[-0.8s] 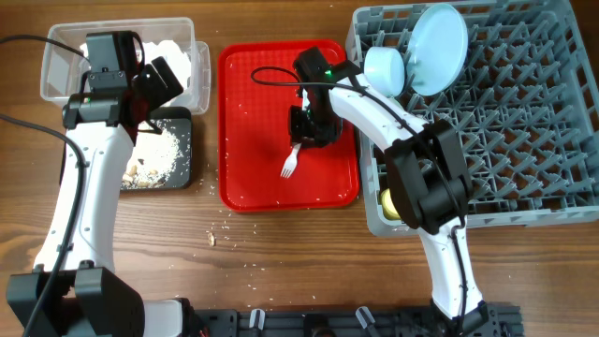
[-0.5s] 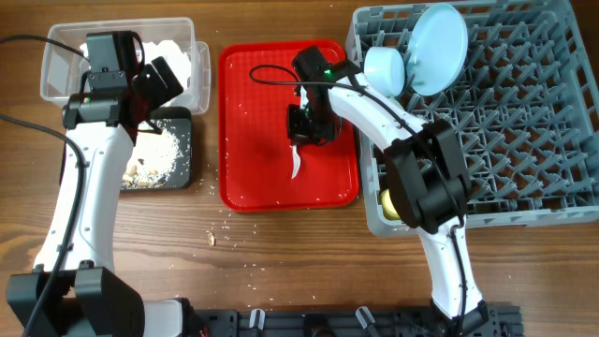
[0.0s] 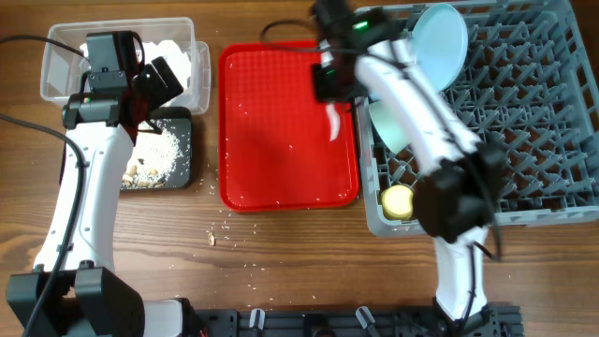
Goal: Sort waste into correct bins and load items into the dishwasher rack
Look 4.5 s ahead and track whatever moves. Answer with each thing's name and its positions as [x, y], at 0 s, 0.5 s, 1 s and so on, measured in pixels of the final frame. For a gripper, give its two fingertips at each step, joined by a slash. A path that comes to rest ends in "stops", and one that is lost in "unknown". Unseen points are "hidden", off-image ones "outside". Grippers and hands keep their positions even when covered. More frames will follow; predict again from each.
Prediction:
white plastic fork: [331, 100] [436, 156] stops
robot's left gripper: [122, 101]/[166, 77] [122, 101]/[166, 77] [122, 101]/[166, 77] [122, 101]/[166, 77] [121, 101]/[165, 77] [121, 101]/[165, 77] [119, 105]/[164, 81] [108, 153]/[159, 141] [131, 185]/[178, 176] [131, 185]/[179, 176]
robot's right gripper: [331, 98]/[332, 98] [431, 116]/[432, 116] [440, 130]/[464, 132] [467, 125]/[534, 133] [441, 162]/[495, 159] [435, 171]/[486, 169] stops

